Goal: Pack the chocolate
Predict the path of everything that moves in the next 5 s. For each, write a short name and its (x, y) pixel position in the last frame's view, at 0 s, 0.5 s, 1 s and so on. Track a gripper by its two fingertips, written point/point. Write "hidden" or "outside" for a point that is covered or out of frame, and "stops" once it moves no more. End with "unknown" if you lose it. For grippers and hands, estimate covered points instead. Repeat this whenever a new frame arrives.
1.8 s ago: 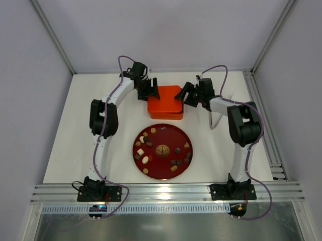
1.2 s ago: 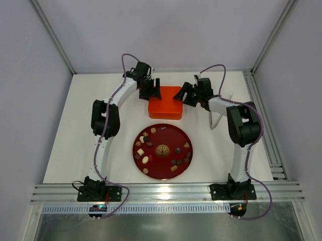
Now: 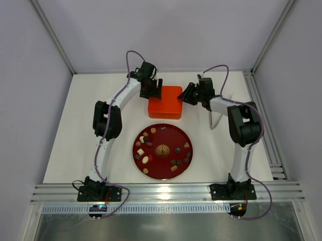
robot's right gripper: (178, 98)/(182, 100) (178, 98)/(182, 100) (177, 99)/(182, 102) (178, 101)/(182, 103) (178, 91)/(185, 96) (179, 94)/(184, 98) (180, 93)/(184, 94) (181, 92)/(184, 93) (181, 92)/(184, 92) (179, 92)/(185, 93) (177, 94)/(184, 94)

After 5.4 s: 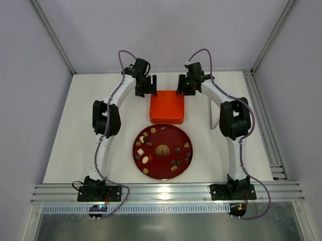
robot's right gripper: (177, 94)/(184, 95) (181, 95)/(187, 96) (184, 94)/(190, 94) (180, 94)/(185, 94) (181, 91)/(186, 91) (180, 93)/(185, 92) (180, 89)/(185, 89) (180, 90)/(185, 90) (179, 93)/(184, 93) stops

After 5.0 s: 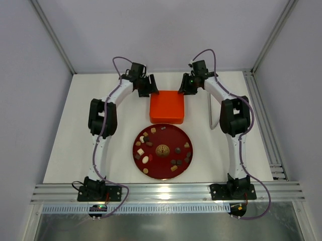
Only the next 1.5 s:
robot's left gripper: (150, 97)/(159, 94) (150, 95)/(155, 92) (147, 94)/(153, 90) (131, 89)/(141, 85)
robot's right gripper: (178, 94)/(183, 95) (177, 92)/(181, 94) (175, 86)/(179, 88) (193, 74)/(203, 76)

